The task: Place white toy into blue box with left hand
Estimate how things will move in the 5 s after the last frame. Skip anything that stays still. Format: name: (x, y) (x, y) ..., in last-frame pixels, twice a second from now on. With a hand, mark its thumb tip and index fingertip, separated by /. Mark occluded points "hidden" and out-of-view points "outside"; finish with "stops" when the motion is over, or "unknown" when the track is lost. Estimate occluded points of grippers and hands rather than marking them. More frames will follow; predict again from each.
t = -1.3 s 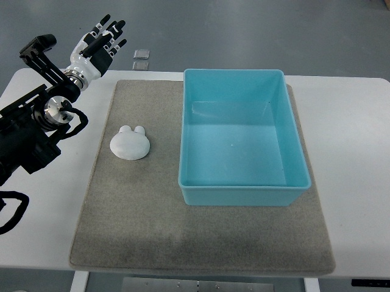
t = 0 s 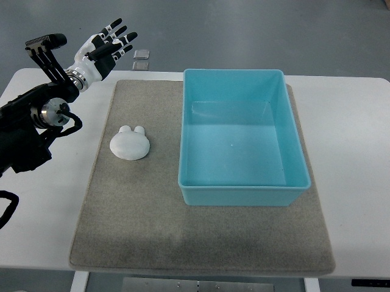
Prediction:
white bunny plush toy: (130, 144) (130, 144) (130, 144) (130, 144) (130, 144) (130, 144) (130, 144) (131, 137) (137, 126) (154, 105) (178, 101)
black and white robot hand: (136, 35)/(121, 19) (141, 59)/(133, 29) (138, 99)/(145, 59) (132, 127)/(152, 86) (129, 144)/(157, 105) (122, 158)/(155, 122) (120, 158)/(154, 124) (124, 149)/(147, 122) (133, 136)/(148, 113) (150, 116)/(165, 93) (173, 112)/(189, 88)

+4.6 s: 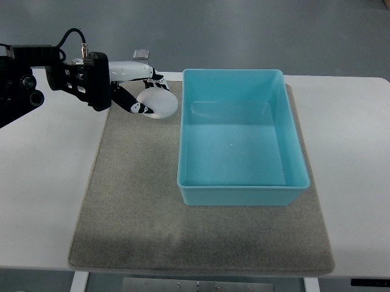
white bunny plush toy: (157, 102) (181, 101) (206, 100) (209, 116) (207, 136) (213, 147) (230, 149) (233, 149) stops
black and white robot hand: (153, 113)/(168, 89) (177, 112)/(193, 88) (201, 111)/(218, 87) (207, 119)/(231, 86) (210, 130)/(242, 86) (211, 120)/(240, 67) (187, 58)/(179, 12) (154, 13)/(127, 0) (129, 3)/(102, 0) (115, 0)/(98, 0) (121, 2)/(104, 0)

